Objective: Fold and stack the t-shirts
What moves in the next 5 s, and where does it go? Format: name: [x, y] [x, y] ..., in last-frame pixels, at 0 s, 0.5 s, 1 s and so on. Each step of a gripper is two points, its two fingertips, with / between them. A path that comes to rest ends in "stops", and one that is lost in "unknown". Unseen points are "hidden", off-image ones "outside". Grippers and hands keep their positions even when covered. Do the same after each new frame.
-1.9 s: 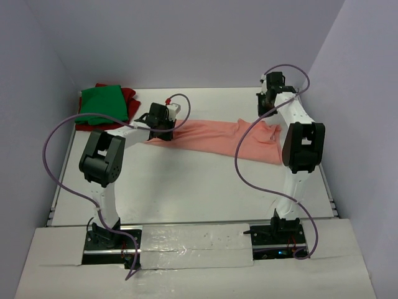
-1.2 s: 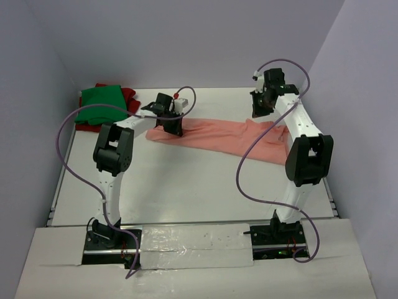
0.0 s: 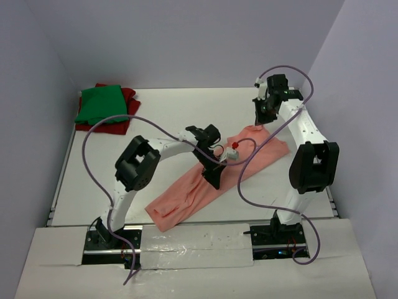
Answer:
salmon pink t-shirt: [218, 175] [218, 175] [217, 175] [212, 166] [209, 158] [210, 158] [209, 157] [209, 157] [207, 158] [204, 156] [204, 155]
left gripper: [220, 188]/[217, 189] [189, 130]/[181, 137] [166, 113]/[157, 123] [157, 113]/[148, 124] [154, 115]/[144, 126] [154, 117]/[143, 128] [154, 119]/[143, 131] [155, 120]/[144, 132] [156, 120]/[144, 132] stops
right gripper: [256, 125]/[266, 123] [260, 154]/[267, 151] [255, 155]/[259, 154] [242, 131]/[245, 130] [223, 113]/[228, 113] [215, 112]/[222, 111] [232, 112]/[239, 112] [237, 138]/[241, 136] [221, 134]/[224, 134] [203, 127]/[208, 125] [211, 117]/[219, 115]

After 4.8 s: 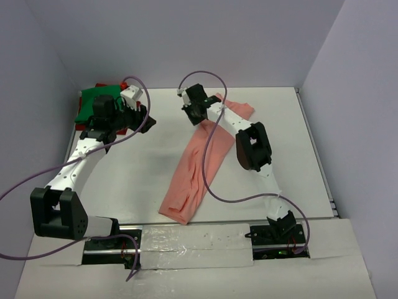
salmon pink t-shirt: [204, 155] [204, 155] [204, 155] [195, 162] [184, 172] [182, 169] [188, 162] [188, 162] [188, 162] [194, 151] [198, 142]
left gripper: [157, 121]/[144, 133] [157, 125]/[145, 136] [157, 126]/[145, 137] [158, 127]/[146, 137] [158, 127]/[146, 138] [159, 128]/[146, 138] [169, 129]/[156, 137] [189, 134]/[177, 137] [194, 141]/[189, 142] [201, 133]/[198, 133] [205, 124]/[200, 125]
right gripper: [193, 125]/[200, 122] [229, 109]/[238, 109] [231, 118]/[235, 117] [216, 123]/[219, 122] [197, 127]/[201, 126] [195, 124]/[198, 123] [211, 111]/[218, 109] [229, 96]/[237, 97] [259, 111]/[267, 114] [272, 116]/[281, 119] [271, 124]/[281, 127]

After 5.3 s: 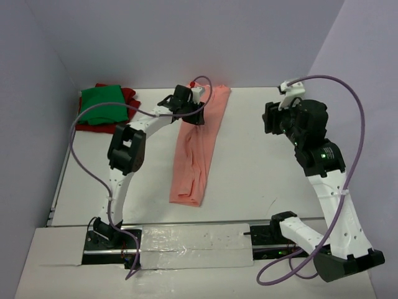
left gripper: [204, 123]/[198, 125] [159, 116]/[151, 125] [136, 126]/[129, 138] [130, 130]/[123, 141] [129, 130]/[122, 141] [129, 131]/[122, 142] [129, 131]/[121, 143] [129, 130]/[122, 143] [130, 130]/[122, 143] [132, 132]/[123, 144] [143, 139]/[128, 149]
right gripper: [266, 132]/[277, 134] [218, 163]/[228, 164] [182, 181]/[201, 188] [168, 189]/[192, 196] [164, 199]/[189, 203] [166, 200]/[189, 203] [167, 201]/[188, 203] [156, 208]/[177, 210] [147, 212]/[167, 213] [154, 190]/[174, 194] [188, 150]/[206, 162]

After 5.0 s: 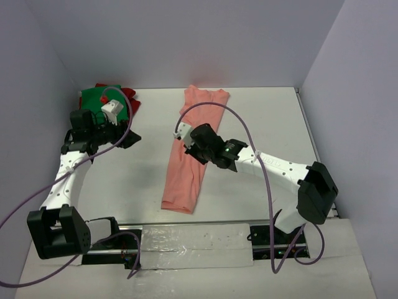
salmon pink t-shirt: [193, 148] [193, 148] [193, 148] [193, 148] [194, 148] [199, 147] [205, 145] stops
left gripper: [141, 138]/[126, 148] [159, 165]/[142, 167] [158, 160]/[145, 168] [149, 143]/[139, 157] [144, 139]/[135, 154] stops
right gripper: [186, 152]/[204, 164] [198, 141]/[215, 158] [189, 158]/[207, 172] [175, 179]/[196, 187] [170, 190]/[192, 196] [179, 194]/[202, 198] [191, 193]/[214, 196] [191, 204]/[217, 206] [193, 213]/[219, 214] [192, 214]/[218, 215] [189, 211]/[213, 212]

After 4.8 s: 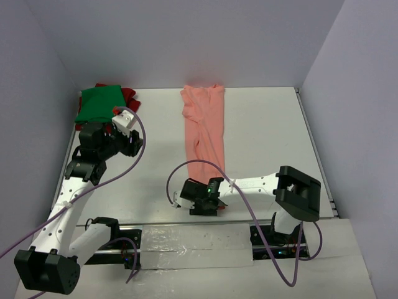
salmon pink t-shirt: [205, 145] [205, 145] [205, 146] [205, 141] [204, 132] [204, 128] [204, 126] [204, 123] stops
right gripper: [190, 214]/[216, 215] [188, 209]/[209, 209] [190, 212]/[200, 212] [188, 199]/[194, 199] [183, 159]/[187, 160] [180, 138]/[184, 139] [179, 129]/[183, 131] [181, 121]/[185, 123] [183, 117]/[194, 125] [183, 117]/[200, 131] [186, 134]/[205, 147]

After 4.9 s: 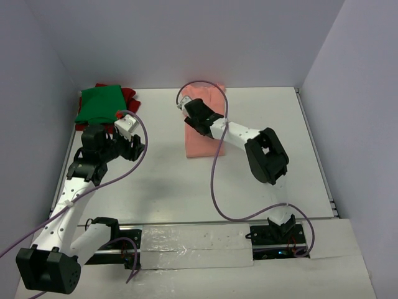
salmon pink t-shirt: [204, 121] [204, 121] [204, 121] [204, 121] [205, 117] [203, 130] [194, 151] [192, 134] [191, 122] [187, 126] [180, 155]
right gripper: [185, 120]/[203, 135] [190, 168]/[209, 176] [191, 158]/[212, 160] [188, 151]/[210, 151] [201, 147]/[210, 146] [186, 178]/[191, 179] [179, 199]/[183, 199] [175, 150]/[179, 152] [173, 138]/[177, 139] [171, 155]/[174, 157] [167, 181]/[171, 181]

